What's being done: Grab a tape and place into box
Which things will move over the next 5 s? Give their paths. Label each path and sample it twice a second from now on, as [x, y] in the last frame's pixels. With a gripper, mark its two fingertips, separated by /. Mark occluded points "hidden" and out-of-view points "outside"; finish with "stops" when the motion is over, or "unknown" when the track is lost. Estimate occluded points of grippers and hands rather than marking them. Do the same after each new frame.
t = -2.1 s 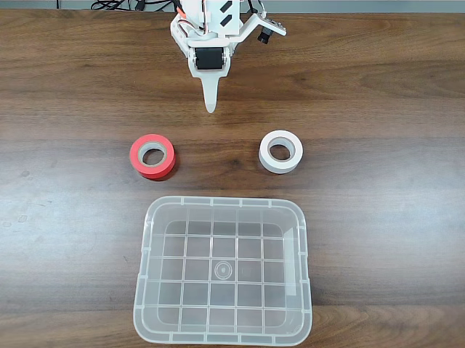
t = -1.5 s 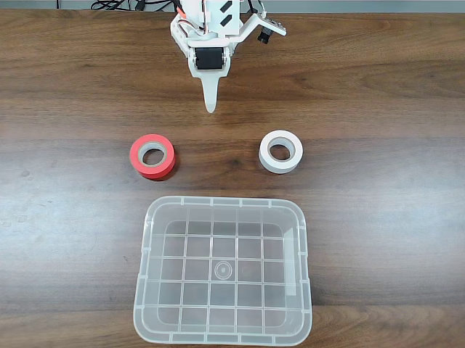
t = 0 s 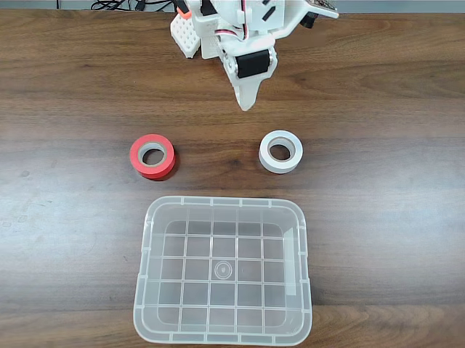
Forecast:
white tape roll: [280, 152] [280, 152] [280, 152] [280, 152] [279, 151] [273, 145] [280, 132] [265, 132] [229, 196] [222, 242] [223, 262]
gripper: [243, 109]/[243, 109] [287, 141]/[287, 141] [288, 159]/[288, 159] [284, 157]/[299, 175] [279, 161]/[289, 176] [279, 161]/[282, 165] [289, 150]/[292, 154] [279, 141]/[282, 144] [228, 208]/[230, 212] [228, 264]/[230, 269] [228, 266]/[233, 282]

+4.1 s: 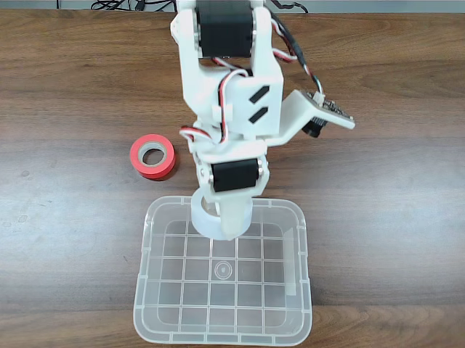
white tape roll: [222, 212] [222, 249] [223, 265] [224, 281] [225, 297] stops
gripper: [227, 225]/[229, 230] [228, 265]/[230, 270] [228, 266]/[235, 289] [227, 257]/[235, 284] [224, 198]/[225, 199] [219, 71]/[219, 71] [225, 52]/[225, 52] [216, 109]/[216, 109] [212, 117]/[212, 117] stops

